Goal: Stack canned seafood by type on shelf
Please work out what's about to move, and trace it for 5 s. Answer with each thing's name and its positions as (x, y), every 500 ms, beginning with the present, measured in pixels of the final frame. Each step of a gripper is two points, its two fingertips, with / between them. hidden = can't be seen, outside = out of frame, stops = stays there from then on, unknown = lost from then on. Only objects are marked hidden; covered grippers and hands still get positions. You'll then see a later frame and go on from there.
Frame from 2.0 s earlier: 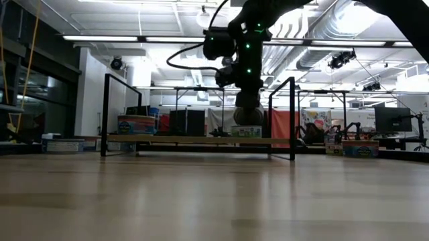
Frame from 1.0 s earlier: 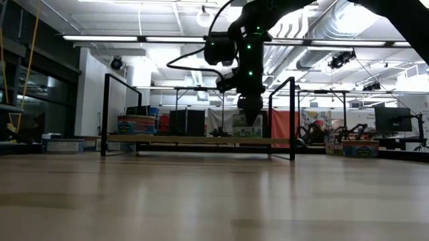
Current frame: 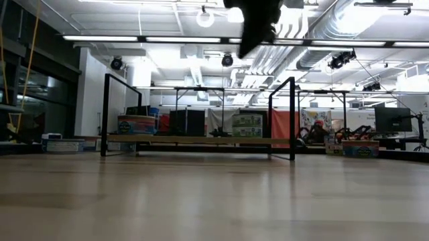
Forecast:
blue and pink salmon can: hidden hidden hidden (78, 151) (141, 151) (170, 151) (169, 151) (168, 151) (166, 151) (158, 145) (151, 139)
robot's left gripper: outside outside outside outside (178, 110)/(178, 110) (144, 80)/(144, 80) (136, 120)/(136, 120) (143, 114)/(143, 114) (149, 133)/(149, 133) (145, 138)/(145, 138) (143, 141)/(143, 141)
robot's right gripper: (241, 61)/(242, 61) (343, 97)/(343, 97) (380, 126)/(380, 126) (386, 124)/(386, 124) (368, 80)/(368, 80) (325, 57)/(325, 57) (229, 128)/(229, 128) (223, 151)/(223, 151) (214, 150)/(214, 150) (199, 139)/(199, 139) (169, 100)/(169, 100)

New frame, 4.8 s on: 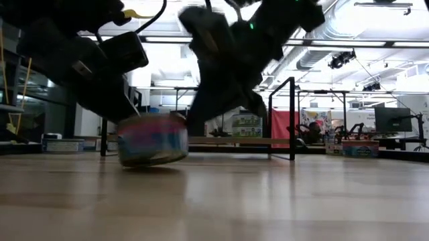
blue and pink salmon can: (153, 140) (149, 138) (144, 137) (140, 135) (132, 129) (120, 105) (128, 102) (135, 102) (152, 105) (182, 93) (197, 81)
robot's left gripper: (146, 137)/(146, 137) (143, 139)/(143, 139) (110, 82)/(110, 82) (103, 4)/(103, 4) outside outside outside outside outside (88, 7)/(88, 7) (83, 69)/(83, 69)
robot's right gripper: (185, 124)/(185, 124) (166, 95)/(166, 95) (137, 36)/(142, 49) (146, 84)/(142, 94) (145, 120)/(139, 123) (126, 70)/(129, 72) (133, 87)/(139, 83) (136, 98)/(140, 93) (151, 103)/(156, 98) (188, 91)/(192, 89) (198, 74)/(203, 74)

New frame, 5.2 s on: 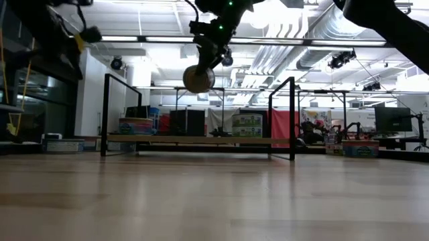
blue and pink salmon can: (136, 127) (136, 127) (136, 127) (136, 127) (137, 127) (138, 127) (139, 127) (139, 127) (139, 127) (143, 127) (148, 127)
wooden shelf with black frame: (198, 126) (198, 126) (198, 126) (198, 126) (198, 126) (198, 126) (198, 126) (198, 126) (199, 126) (203, 126) (208, 126)
robot's left gripper: (83, 79)/(83, 79) (99, 107)/(99, 107) (113, 121)/(113, 121) (126, 122)/(126, 122) (122, 128)/(122, 128) (125, 128)/(125, 128) (131, 120)/(131, 120) (123, 122)/(123, 122) (121, 117)/(121, 117) (127, 120)/(127, 120) (135, 113)/(135, 113)

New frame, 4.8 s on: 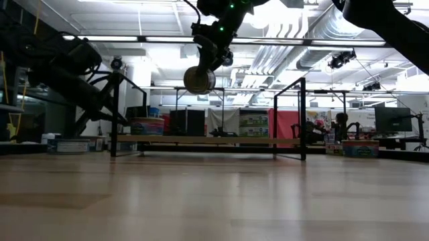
blue and pink salmon can: (199, 80) (199, 80) (198, 80) (194, 77) (160, 77) (154, 99) (149, 108) (146, 116) (145, 120) (147, 123) (147, 125)
robot's left gripper: (130, 122)/(130, 122) (134, 115)/(134, 115) (138, 118)/(138, 118) (135, 113)/(135, 113) (128, 71)/(128, 71) outside outside outside outside outside outside
robot's right gripper: (198, 75)/(203, 76) (198, 75)/(203, 75) (197, 74)/(202, 75) (192, 70)/(197, 73) (161, 80)/(165, 77) (157, 98)/(160, 90) (151, 107)/(153, 97) (149, 118)/(152, 100) (150, 126)/(156, 111) (153, 123)/(163, 110) (192, 90)/(199, 86)

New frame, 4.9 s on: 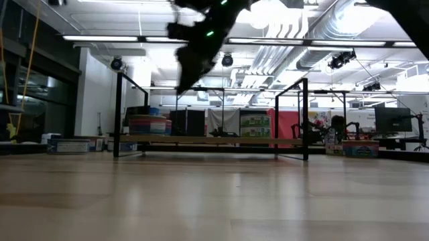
green-label tuna can: hidden hidden hidden hidden hidden hidden (248, 161) (228, 160) (225, 160) (227, 159) (225, 152)
robot's left gripper: outside outside outside outside outside (171, 43)/(171, 43) (149, 107)/(149, 107) (171, 89)/(171, 89) (193, 110)/(193, 110) (197, 131)/(197, 131) (194, 149)/(194, 149)
robot's right gripper: (180, 93)/(188, 88) (220, 57)/(228, 60) (256, 31)/(265, 39) outside outside outside (241, 125)/(241, 125) (261, 92)/(268, 100) (270, 139)/(292, 158) (278, 174)/(279, 175) (252, 154)/(252, 154)

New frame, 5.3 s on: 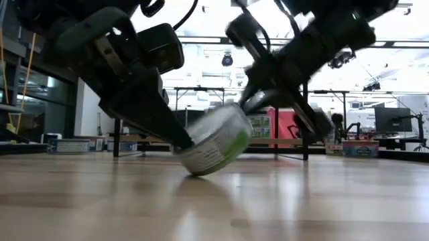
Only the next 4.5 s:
green-label tuna can: (213, 140) (162, 131) (163, 131) (163, 131) (169, 131) (219, 116) (259, 108) (260, 123) (265, 127) (270, 130)
robot's left gripper: (187, 152)/(187, 152) (182, 158)/(182, 158) (145, 74)/(145, 74) outside outside outside outside outside stops
robot's right gripper: (227, 122)/(227, 122) (212, 86)/(212, 86) outside/(194, 9) (153, 66)/(178, 99) (163, 108)/(177, 117) (266, 80)/(268, 78) (259, 107)/(259, 102) (259, 122)/(258, 114) (268, 127)/(267, 119) (268, 127)/(268, 120)

